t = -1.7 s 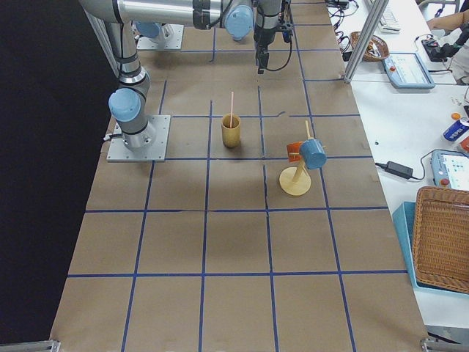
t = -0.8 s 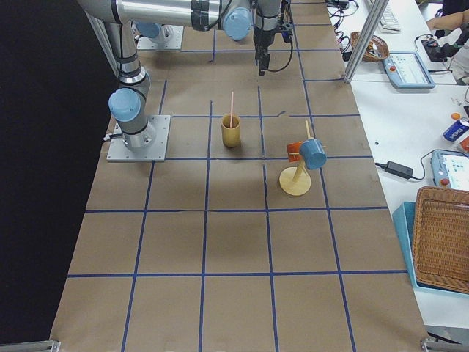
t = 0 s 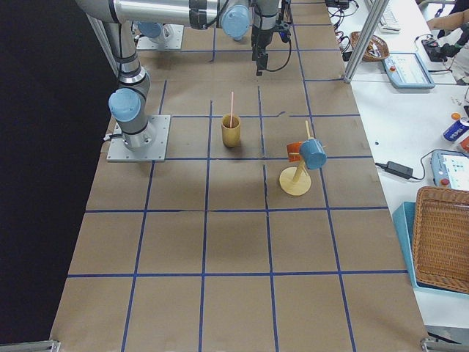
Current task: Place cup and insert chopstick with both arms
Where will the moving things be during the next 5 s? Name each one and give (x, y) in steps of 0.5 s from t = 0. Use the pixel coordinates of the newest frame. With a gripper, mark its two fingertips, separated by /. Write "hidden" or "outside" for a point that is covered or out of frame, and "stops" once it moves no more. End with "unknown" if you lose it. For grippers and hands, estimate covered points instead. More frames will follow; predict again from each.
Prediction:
light blue cup: hidden hidden hidden hidden hidden hidden hidden hidden (256, 41) (258, 50) (261, 62)
left gripper: (254, 62)/(259, 76) (247, 67)/(256, 81) (241, 73)/(252, 86) (234, 79)/(249, 91) (229, 81)/(245, 92) (225, 84)/(243, 94) (226, 88)/(244, 96) (225, 91)/(242, 98) (222, 92)/(238, 99) (224, 93)/(234, 98) (226, 95)/(231, 97)
right gripper: outside outside outside outside outside outside outside outside (259, 34)/(258, 39) (261, 43)/(260, 48) (263, 54)/(263, 59)

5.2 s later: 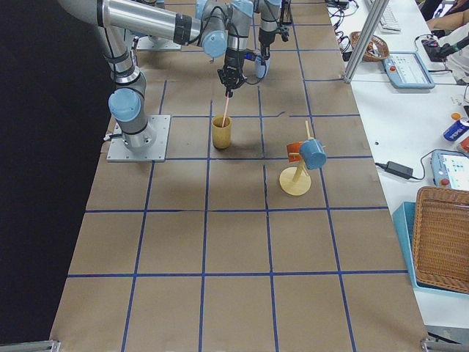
pink chopstick: (224, 117) (232, 105) (239, 92) (246, 80) (251, 69) (255, 58) (259, 49) (259, 50) (260, 52) (259, 58) (258, 64)
left gripper: (227, 95)/(230, 97) (233, 81)/(236, 83) (239, 67)/(242, 69) (246, 54)/(248, 55) (249, 43)/(252, 44) (253, 32)/(256, 33) (257, 23)/(259, 24) (258, 25)/(261, 26) (259, 27)/(262, 28) (260, 26)/(265, 30) (260, 23)/(269, 31)

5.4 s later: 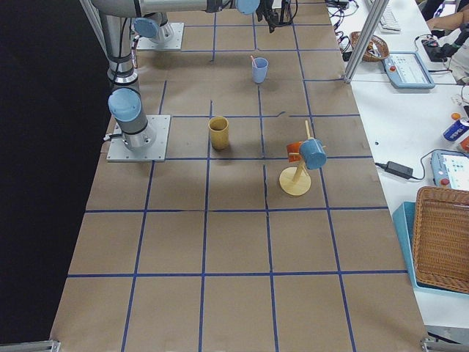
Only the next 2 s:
left gripper: (260, 21)/(271, 32) (257, 30)/(265, 43) (252, 36)/(258, 51) (247, 42)/(251, 56) (242, 47)/(244, 61)

